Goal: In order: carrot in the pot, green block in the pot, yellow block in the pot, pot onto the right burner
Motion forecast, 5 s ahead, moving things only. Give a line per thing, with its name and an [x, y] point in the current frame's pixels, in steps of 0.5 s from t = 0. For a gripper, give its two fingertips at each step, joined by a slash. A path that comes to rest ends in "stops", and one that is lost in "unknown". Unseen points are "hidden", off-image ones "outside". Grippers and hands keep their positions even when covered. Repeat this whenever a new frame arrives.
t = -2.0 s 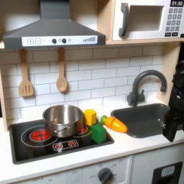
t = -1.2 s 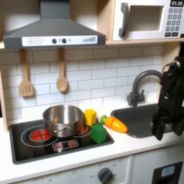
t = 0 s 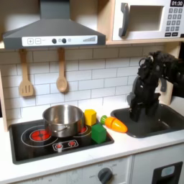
orange toy carrot: [114, 124] [114, 124] [114, 124] [114, 124] [114, 124] [114, 124] [114, 124] [113, 124] [112, 124] [114, 116] [110, 106]
gripper: [135, 119]/[147, 114] [125, 120]/[137, 115] [117, 123]/[129, 118] [114, 122]/[124, 116] [114, 122]/[124, 117] [114, 123]/[123, 117] [113, 127]/[122, 120] [113, 132]/[120, 126] [114, 129]/[120, 125] [116, 122]/[121, 118] [112, 112]/[118, 108]

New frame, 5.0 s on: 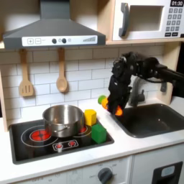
orange toy carrot: [110, 106] [99, 103] [87, 101] [77, 101] [72, 101] [68, 103] [66, 108] [68, 115] [70, 117] [67, 115] [65, 119]
gripper: [112, 112]/[118, 108] [101, 111]/[106, 106] [91, 108]/[97, 102] [82, 106]/[88, 101] [75, 105]/[81, 101] [70, 109]/[76, 104] [68, 109]/[74, 104] [71, 118]/[77, 113] [71, 119]/[77, 114] [68, 117]/[77, 110] [68, 114]/[78, 106]

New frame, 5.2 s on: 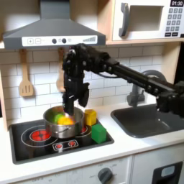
gripper: [71, 112]/[81, 105] [80, 114]/[91, 107] [90, 117]/[101, 111] [97, 121]/[108, 115] [98, 125]/[110, 119] [99, 129]/[111, 122] [98, 132]/[110, 126] [95, 135]/[107, 129] [93, 139]/[105, 133] [93, 141]/[104, 135] [95, 140]/[102, 137]

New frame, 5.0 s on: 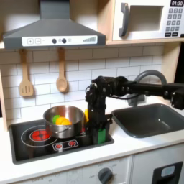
orange toy carrot: [62, 121] [63, 121] [62, 121] [62, 121] [62, 121] [62, 121] [62, 121] [62, 121] [63, 122] [65, 120] [67, 119]
green block: [99, 134] [101, 129] [102, 122] [98, 116] [88, 110] [81, 105] [74, 103] [69, 105] [66, 112] [63, 120] [60, 126]
gripper: [95, 140]/[102, 137] [98, 136]/[104, 133] [99, 127]/[105, 123] [95, 121]/[101, 117] [84, 114]/[90, 110] [77, 109]/[83, 106] [71, 108]/[77, 104] [65, 110]/[71, 107] [63, 116]/[68, 113] [58, 122]/[66, 117] [63, 115]/[73, 109]

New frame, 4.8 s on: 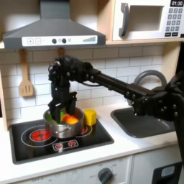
gripper: [58, 119]/[68, 112] [71, 105]/[82, 100] [84, 102]/[94, 97] [89, 101]/[101, 96] [91, 110]/[103, 105] [93, 119]/[104, 114] [94, 118]/[106, 112] [95, 116]/[106, 111] [95, 116]/[106, 111] [98, 117]/[109, 111] [99, 116]/[109, 111]

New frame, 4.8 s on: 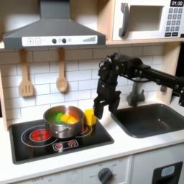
orange toy carrot: [67, 119] [67, 119] [67, 119] [67, 119] [67, 119] [67, 119] [67, 119] [65, 120] [63, 120] [64, 119] [64, 118]
steel pot: [64, 122] [64, 122] [64, 122] [64, 122] [64, 122] [64, 122] [64, 122] [61, 122] [60, 123] [61, 121] [62, 121]
gripper: [99, 116]/[110, 111] [98, 119]/[109, 113] [96, 118]/[106, 112] [93, 117]/[103, 111] [90, 118]/[101, 113] [89, 118]/[99, 113] [87, 118]/[97, 113] [84, 119]/[94, 113] [83, 119]/[93, 113] [85, 120]/[92, 116] [85, 120]/[93, 115]

